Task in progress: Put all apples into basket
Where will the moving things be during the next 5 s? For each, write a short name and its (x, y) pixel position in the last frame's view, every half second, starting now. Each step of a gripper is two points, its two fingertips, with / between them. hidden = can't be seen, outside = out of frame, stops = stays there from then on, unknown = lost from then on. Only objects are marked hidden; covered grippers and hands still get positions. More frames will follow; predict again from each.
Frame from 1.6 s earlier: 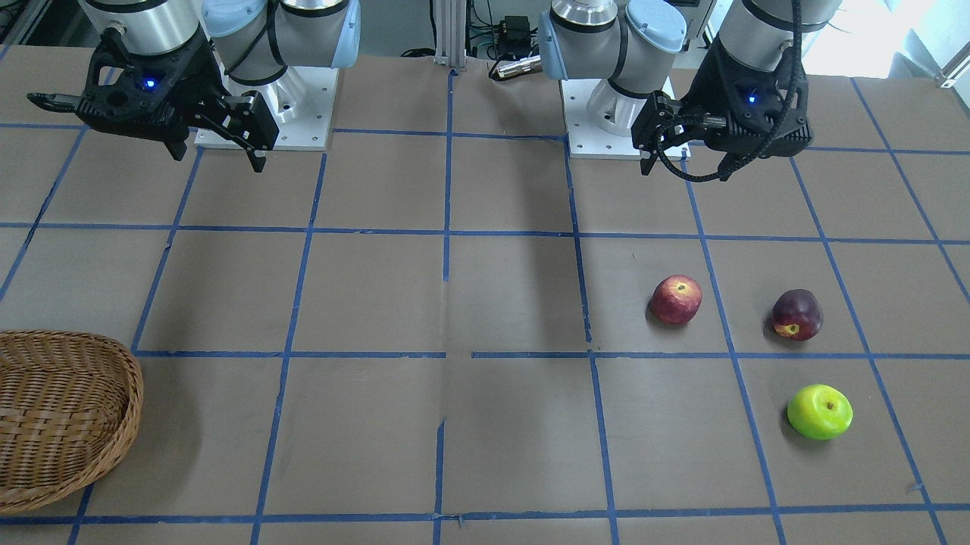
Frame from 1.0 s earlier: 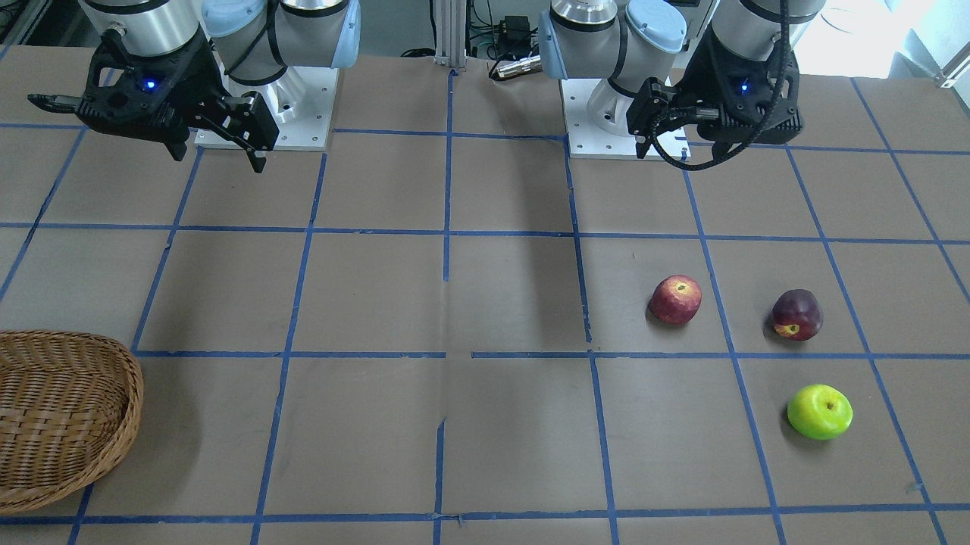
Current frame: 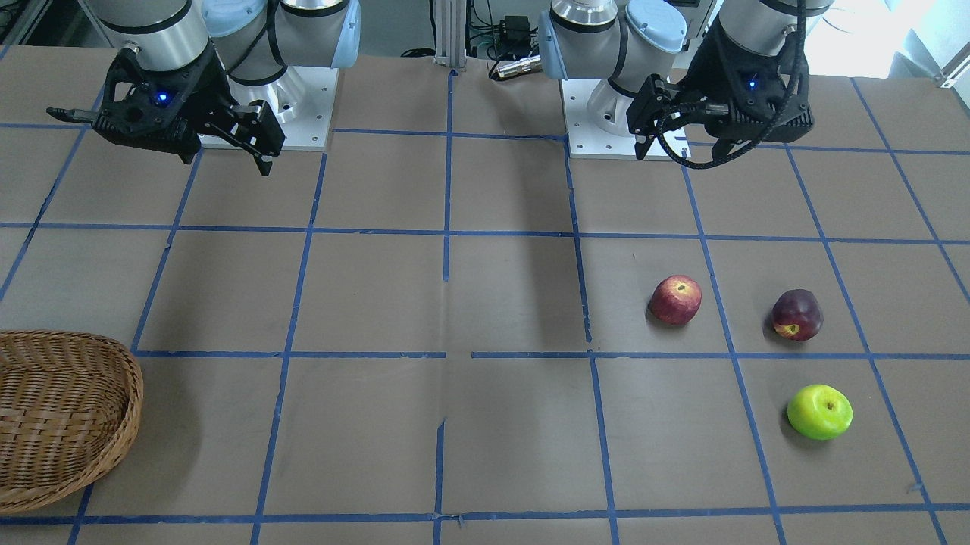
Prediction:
red apple: (676, 300) (676, 300) (676, 300) (676, 300) (676, 300) (676, 300) (683, 307) (576, 345) (480, 367) (449, 370) (449, 371)
robot's left gripper: (710, 160)/(640, 156) (715, 194)/(647, 189) (752, 248)/(691, 243) (746, 276)/(692, 272) (719, 296)/(669, 292) (702, 291)/(655, 288) (711, 298)/(671, 297) (616, 329)/(571, 327) (493, 358)/(448, 356) (474, 363)/(428, 362) (570, 369)/(509, 365)
robot's right gripper: (267, 172)/(198, 161) (268, 172)/(198, 161) (268, 172)/(198, 161) (268, 172)/(199, 161) (269, 172)/(199, 161) (269, 172)/(199, 161) (269, 172)/(200, 161) (271, 172)/(201, 161) (273, 175)/(205, 165) (277, 179)/(210, 169) (286, 204)/(219, 195)

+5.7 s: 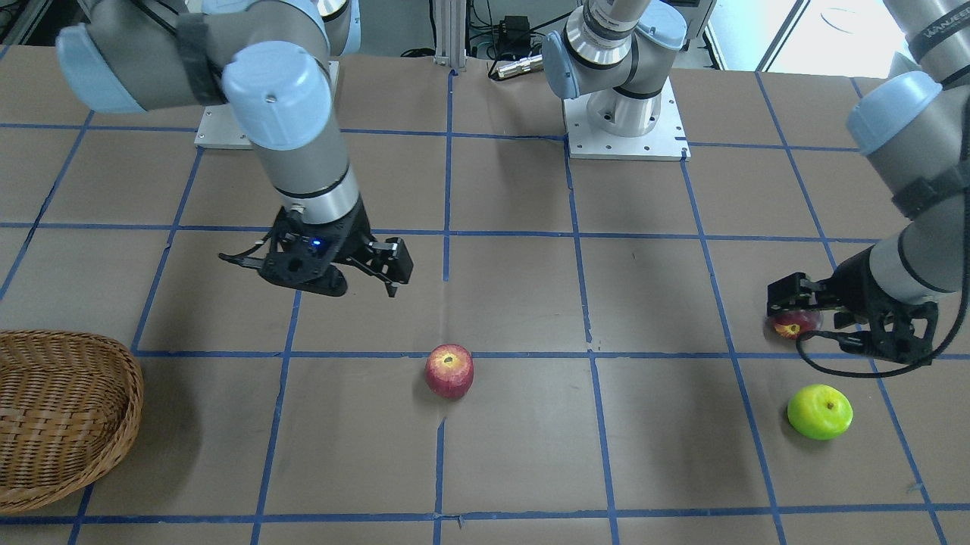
red apple: (449, 371) (449, 371) (449, 371) (449, 371) (402, 368) (337, 365) (273, 362) (98, 380) hidden hidden hidden
dark purple apple: (796, 315) (796, 315) (796, 315) (796, 315) (797, 313) (800, 311) (802, 309) (714, 314) (598, 327) (516, 346) (475, 368)
robot's left gripper: (827, 322)/(766, 311) (866, 311)/(811, 293) (856, 315)/(805, 294) (835, 317)/(786, 296) (819, 316)/(773, 296) (817, 324)/(772, 305) (821, 315)/(781, 301) (764, 314)/(720, 304) (618, 329)/(571, 322) (520, 343)/(474, 338) (486, 356)/(439, 356)
robot's right gripper: (389, 290)/(328, 278) (454, 320)/(398, 305) (469, 346)/(418, 326) (475, 370)/(427, 346) (469, 376)/(431, 356) (448, 372)/(406, 349) (302, 362)/(254, 339) (126, 366)/(70, 355) (25, 389)/outside outside outside

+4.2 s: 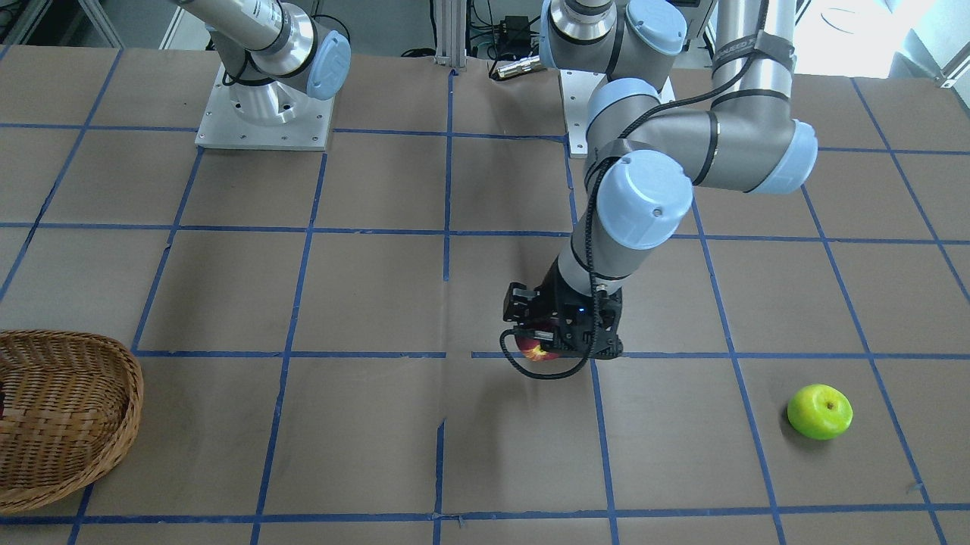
dark purple apple: (538, 335) (498, 356) (461, 374) (462, 360) (462, 356) (462, 356) (462, 357) (461, 359) (459, 361) (354, 360) (225, 357)
green apple: (820, 412) (820, 412) (820, 412) (820, 412) (820, 412) (820, 412) (818, 411) (816, 410) (813, 409) (758, 399) (691, 386)
robot's left gripper: (568, 334)/(521, 328) (494, 353)/(449, 349) (501, 360)/(444, 364) (698, 368)/(636, 374) (883, 403)/(816, 396) (894, 434)/(835, 430) (871, 433)/(818, 432) (858, 429)/(808, 431) (834, 413)/(788, 418) (830, 412)/(785, 413) (788, 407)/(738, 402)
robot's right gripper: outside outside outside (76, 342)/outside (312, 317)/(238, 322) (452, 320)/(389, 323) (493, 355)/(435, 356) (487, 356)/(431, 355) (484, 358)/(432, 355) (468, 353)/(421, 348) (308, 352)/(256, 339)

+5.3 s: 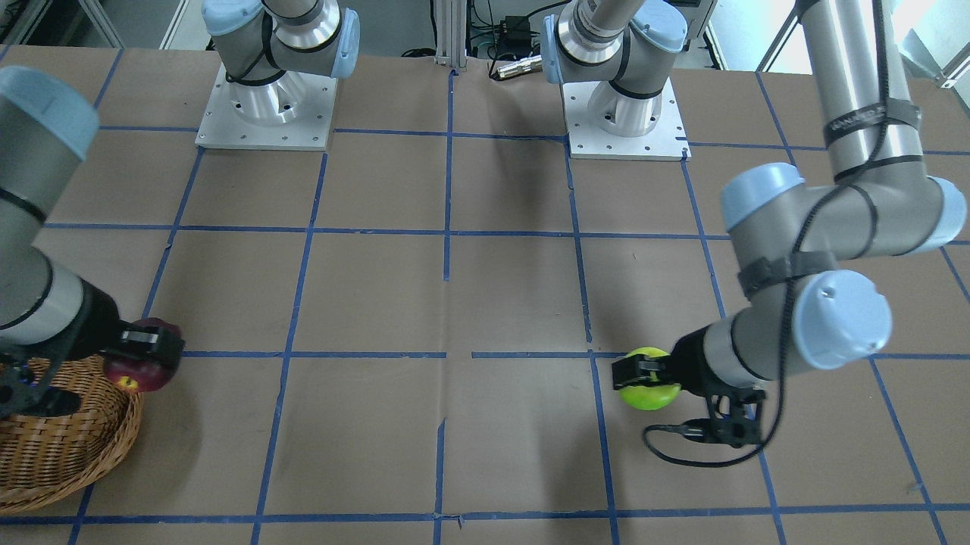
dark purple apple: (142, 356) (49, 391) (15, 403) stops
green apple: (649, 378) (511, 366) (456, 363) (449, 364) (442, 365) (441, 365) (441, 365) (441, 365) (441, 365) (441, 365) (392, 365)
robot's left gripper: (664, 386)/(613, 383) (516, 373)/(462, 372) (473, 363)/(423, 366) (473, 370)/(417, 374) (608, 340)/(544, 343) (681, 256)/(609, 247) (703, 218)/(629, 211) (719, 211)/(645, 208) (732, 214)/(658, 214) stops
robot's right gripper: (173, 359)/(118, 351) (53, 397)/outside (41, 401)/outside (27, 380)/outside (105, 348)/(30, 354) (304, 325)/(235, 322) (427, 326)/(366, 316) (472, 359)/(417, 346) (474, 365)/(420, 351) (470, 366)/(417, 351) (466, 368)/(416, 356)

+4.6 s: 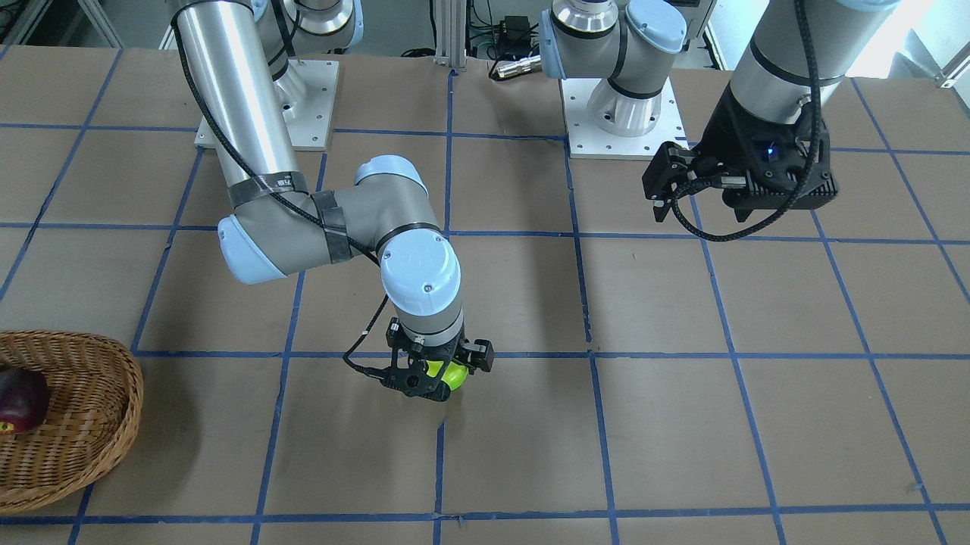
green apple: (441, 365) (373, 365) (305, 365) (169, 375) (66, 384) (70, 383) (75, 382) (77, 394) stops
robot's right gripper: (469, 366)/(417, 352) (462, 370)/(415, 358) (390, 371)/(339, 353) (189, 370)/(129, 357) (90, 392)/(30, 388) (107, 393)/(50, 391) (99, 388)/(33, 387) (94, 340)/(20, 340) (181, 246)/(103, 246) (256, 139)/(181, 141) (273, 132)/(202, 133)

